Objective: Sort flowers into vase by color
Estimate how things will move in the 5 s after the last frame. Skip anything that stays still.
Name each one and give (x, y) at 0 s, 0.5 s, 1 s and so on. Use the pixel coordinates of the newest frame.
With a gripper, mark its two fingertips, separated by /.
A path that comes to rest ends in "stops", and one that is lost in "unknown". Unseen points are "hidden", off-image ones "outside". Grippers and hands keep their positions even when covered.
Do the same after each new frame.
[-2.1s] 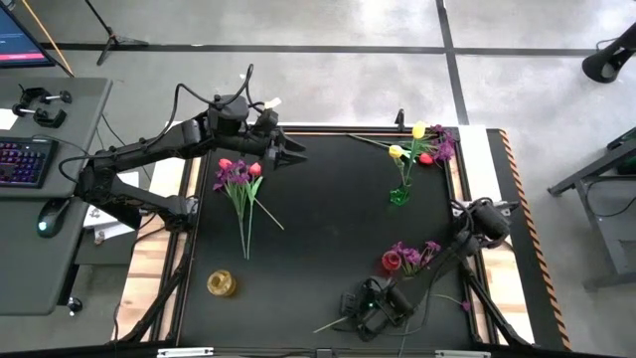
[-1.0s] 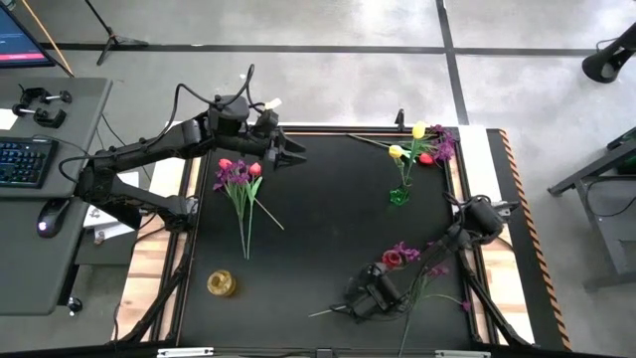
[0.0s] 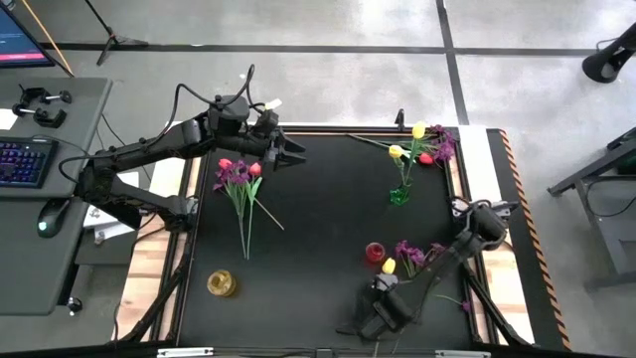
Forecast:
yellow tulip: (383, 303) (377, 301) (356, 234) (385, 155) (431, 147) (436, 142) (427, 144) (419, 150) (407, 157) (399, 162) (399, 161)
left gripper: (306, 149)/(307, 160) (306, 149)/(307, 160) (302, 151)/(298, 162) (290, 140)/(281, 153) (296, 123)/(292, 137) (318, 117)/(314, 129) (320, 116)/(315, 129) (317, 114)/(312, 128) (314, 112)/(309, 126) (312, 110)/(308, 123) (329, 119)/(325, 130)
right gripper: (335, 328)/(338, 331) (374, 333)/(379, 335) (354, 262)/(358, 265) (376, 183)/(378, 188) (418, 168)/(420, 173) (424, 162)/(426, 166) (414, 168)/(416, 172) (409, 175)/(411, 179) (414, 170)/(413, 181) (423, 165)/(419, 181) (433, 161)/(430, 176)

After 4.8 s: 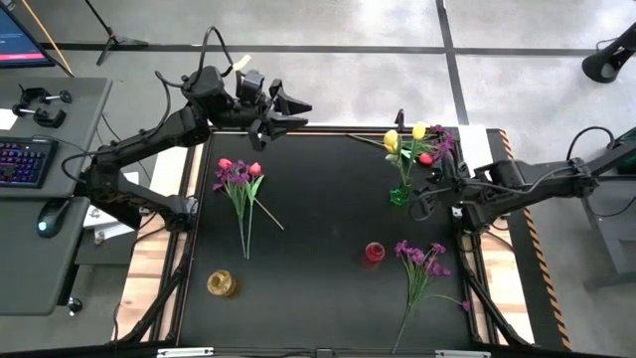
purple flower sprig: (419, 283) (419, 283) (419, 283) (419, 283) (419, 283) (419, 283) (419, 283) (419, 283) (419, 283) (417, 282) (413, 272)
left gripper: (313, 107)/(309, 121) (352, 137)/(349, 142) (378, 138)/(377, 142) (379, 133)/(377, 136) (373, 125)/(371, 129) (368, 118)/(365, 121) (336, 163)/(334, 166) (330, 164)/(328, 166) (329, 160)/(327, 162) stops
right gripper: (429, 164)/(425, 180) (438, 156)/(438, 171) (438, 143)/(441, 164) (436, 142)/(440, 163) (433, 143)/(437, 164) (429, 145)/(435, 164) (413, 171)/(408, 191) (404, 258)/(410, 272) (401, 291)/(414, 297) (407, 295)/(413, 298) (413, 290)/(418, 292)

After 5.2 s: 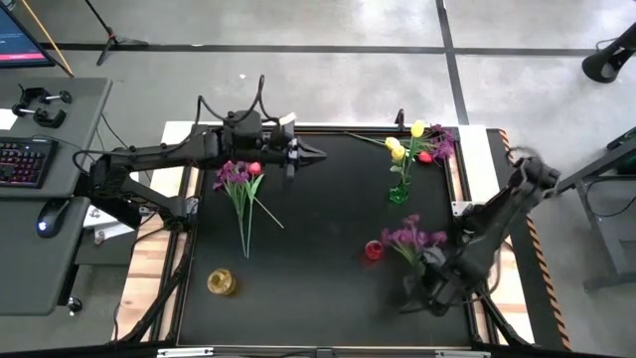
purple flower sprig: (416, 259) (398, 237) (380, 215) (373, 207) (370, 225) (366, 238) stops
purple flower sprig: (237, 199) (237, 199) (237, 199) (237, 199) (237, 199) (237, 199) (237, 199) (237, 199) (237, 199) (237, 199) (244, 187)
left gripper: (328, 154)/(326, 157) (328, 151)/(326, 154) (328, 148)/(326, 151) (328, 145)/(326, 148) (328, 142)/(326, 145) (313, 128)/(311, 132) (280, 161)/(273, 166) (254, 205)/(240, 209) (249, 209)/(234, 211) (245, 208)/(236, 209) (249, 200)/(246, 201)
right gripper: (417, 277)/(422, 279) (401, 257)/(405, 260) (385, 237)/(387, 240) (379, 230)/(380, 234) (379, 232)/(380, 241) (393, 223)/(395, 238) (407, 193)/(403, 210) (411, 169)/(400, 185) (411, 166)/(400, 181) stops

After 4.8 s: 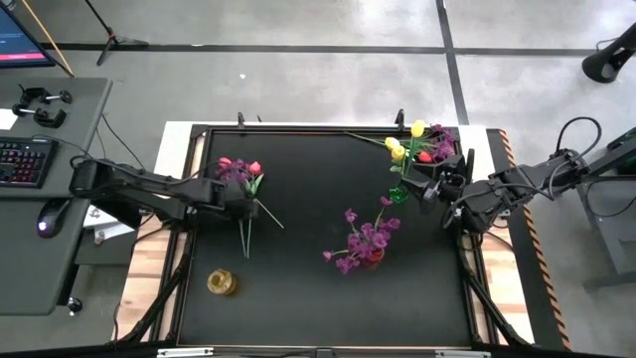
purple flower sprig: (237, 199) (256, 169) (276, 139) (313, 143) (362, 169) (392, 186) (394, 201) (394, 220) (392, 226) (384, 218) (382, 214)
red tulip: (252, 203) (261, 206) (269, 210) stops
left gripper: (242, 209)/(238, 210) (259, 186)/(257, 189) (276, 163)/(275, 168) (311, 168)/(310, 172) (358, 190)/(356, 195) (386, 206)/(384, 210) (385, 217)/(383, 221) (383, 226)/(376, 233) (378, 224)/(365, 236) (368, 214)/(356, 226) (352, 192)/(344, 205)

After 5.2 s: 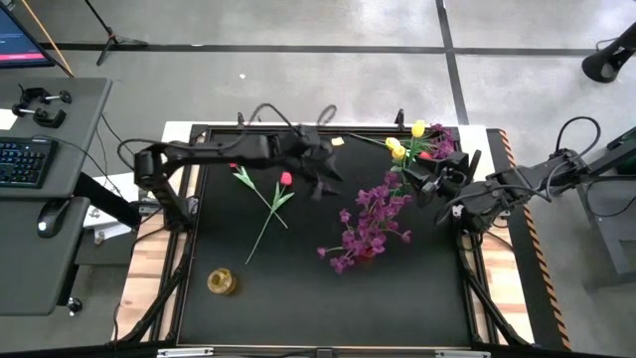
red tulip: (272, 211) (272, 211) (272, 211) (271, 212) (271, 211) (271, 191) (255, 193) (242, 210) (237, 223) (235, 236) (237, 247)
left gripper: (344, 180)/(339, 194) (319, 168)/(319, 181) (300, 185)/(295, 193) (282, 202)/(271, 205) (275, 206)/(270, 207) (270, 193)/(267, 196) (253, 201)/(251, 205) (240, 219)/(239, 223) (236, 231)/(234, 235) (232, 244)/(230, 248) (233, 251)/(227, 258)

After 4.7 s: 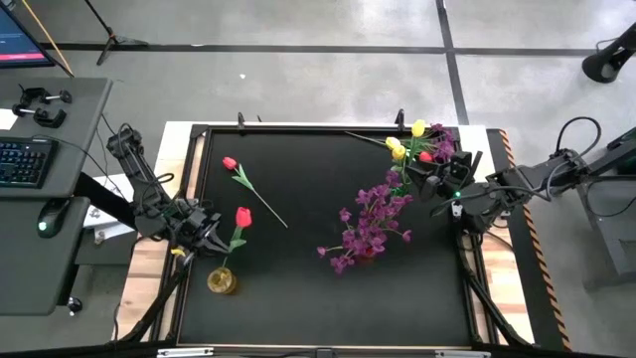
red tulip: (236, 241) (238, 252) (246, 253) stops
left gripper: (232, 250)/(229, 253) (234, 253)/(226, 262) (230, 253)/(221, 263) (228, 199)/(221, 210) (225, 162)/(217, 176) (248, 165)/(238, 176) (253, 177)/(240, 187) (250, 179)/(237, 188) (250, 179)/(238, 188) stops

